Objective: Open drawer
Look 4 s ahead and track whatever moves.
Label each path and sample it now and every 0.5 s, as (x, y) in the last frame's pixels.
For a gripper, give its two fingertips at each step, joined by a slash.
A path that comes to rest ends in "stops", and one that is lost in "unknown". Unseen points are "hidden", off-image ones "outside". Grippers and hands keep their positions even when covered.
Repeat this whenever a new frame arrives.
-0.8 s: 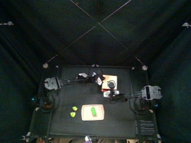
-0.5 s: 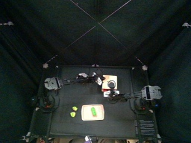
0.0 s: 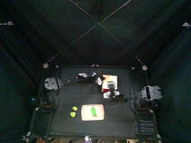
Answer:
red-fronted wooden drawer: (109, 86) (109, 88) (109, 90) (109, 92) (109, 93) stops
robot's right gripper: (106, 93)/(110, 93) (106, 96)/(109, 95) (106, 99)/(109, 98) (106, 101)/(109, 100) (106, 102)/(109, 101) (106, 102)/(110, 101) (105, 103)/(111, 102) stops

